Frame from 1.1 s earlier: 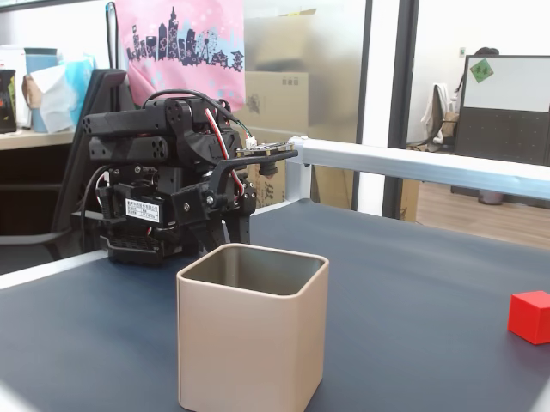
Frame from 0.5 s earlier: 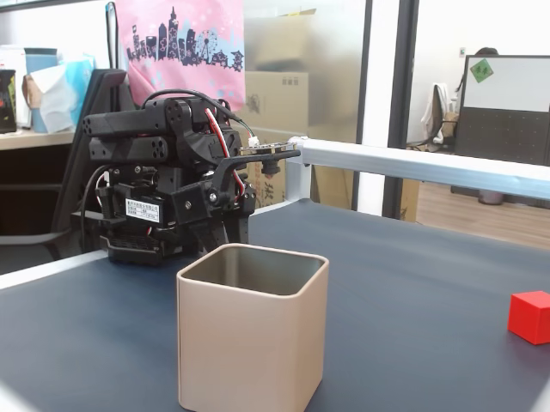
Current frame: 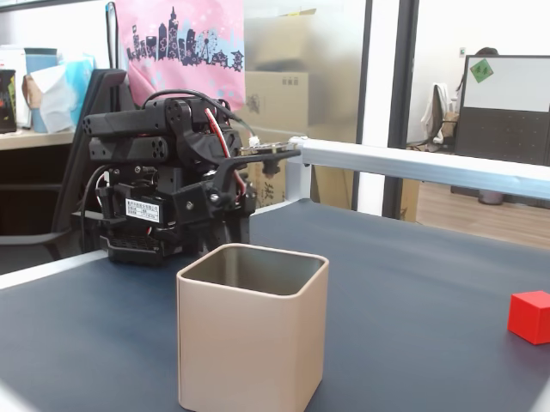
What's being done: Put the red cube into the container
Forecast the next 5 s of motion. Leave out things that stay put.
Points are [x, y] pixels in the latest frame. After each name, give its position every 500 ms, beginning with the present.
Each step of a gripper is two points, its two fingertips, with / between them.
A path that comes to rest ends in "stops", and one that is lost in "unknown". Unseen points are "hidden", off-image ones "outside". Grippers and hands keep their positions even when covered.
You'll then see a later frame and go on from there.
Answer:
red cube: [534, 317] [534, 317] [534, 317] [534, 317] [534, 317] [534, 317] [534, 317] [530, 317] [525, 317] [518, 301] [473, 247]
black robot gripper: [235, 277]/[243, 275] [283, 246]/[291, 243] [376, 225]/[388, 221] [467, 264]/[473, 238] [523, 324]/[504, 276] [546, 337]/[528, 290] [548, 329]/[537, 291] [544, 325]/[536, 296] [534, 324]/[530, 301] [522, 308]/[523, 290] [467, 255]/[483, 240]

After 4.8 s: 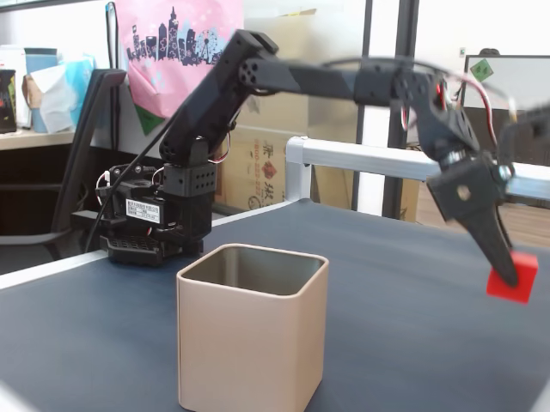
red cube: [512, 276] [414, 203] [353, 208] [291, 212] [254, 217] hidden hidden hidden hidden hidden hidden
black robot gripper: [513, 284]/[518, 269] [398, 211]/[431, 197] [332, 215]/[376, 205] [266, 220]/[321, 214] [226, 225]/[288, 222] [228, 218]/[320, 209] [228, 201]/[356, 168] [259, 190]/[345, 168] [291, 179]/[334, 168] [308, 181]/[317, 178] [266, 237]/[276, 234]

